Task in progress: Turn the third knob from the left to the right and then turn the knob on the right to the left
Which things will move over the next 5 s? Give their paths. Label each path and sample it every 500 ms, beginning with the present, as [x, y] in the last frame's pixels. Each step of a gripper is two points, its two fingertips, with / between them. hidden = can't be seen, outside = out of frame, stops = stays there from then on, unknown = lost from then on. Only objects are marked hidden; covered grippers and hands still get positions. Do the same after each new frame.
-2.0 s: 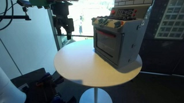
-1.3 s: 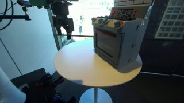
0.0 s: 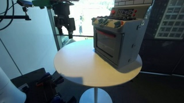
gripper: [70, 39]/[61, 36] [76, 34]/[67, 31] [85, 25]/[76, 24] [94, 20]/[85, 19] [101, 18]/[92, 17] [102, 18]/[93, 17] [104, 16]/[95, 16] [106, 18]/[97, 18] [108, 21]/[101, 20] [109, 20]/[102, 19] [109, 20]/[103, 19]

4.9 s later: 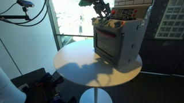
gripper: [109, 20]/[103, 19] [109, 20]/[103, 20] [108, 21]/[104, 21] [106, 21]/[105, 21] [106, 21]/[105, 21] [106, 21]/[105, 21] [106, 21]/[105, 21] [106, 21]/[105, 21] [106, 21]/[106, 21] [108, 23]/[107, 20] [107, 22]/[106, 17]

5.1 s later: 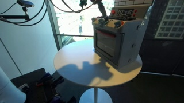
gripper: [107, 21]/[105, 17] [104, 18]/[100, 15] [103, 14]/[96, 14] [105, 12]/[97, 13] [109, 12]/[102, 12] [115, 15]/[109, 12] [116, 19]/[112, 15] [116, 18]/[112, 14] [117, 18]/[114, 14] [119, 21]/[117, 16] [118, 26]/[117, 20]

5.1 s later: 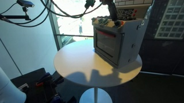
gripper: [117, 26]/[117, 20] [118, 26]/[117, 21] [117, 26]/[116, 21] [117, 25]/[116, 23] [117, 24]/[117, 23] [117, 24]/[117, 23] [117, 24]/[117, 23] [117, 24]/[116, 23] [117, 24]/[116, 24] [115, 24]/[110, 22] [107, 20]/[100, 19]

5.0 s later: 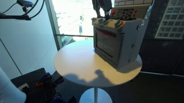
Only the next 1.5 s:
gripper: [107, 20]/[100, 19] [96, 16]/[89, 15] [84, 10]/[79, 10] [82, 7]/[76, 7]

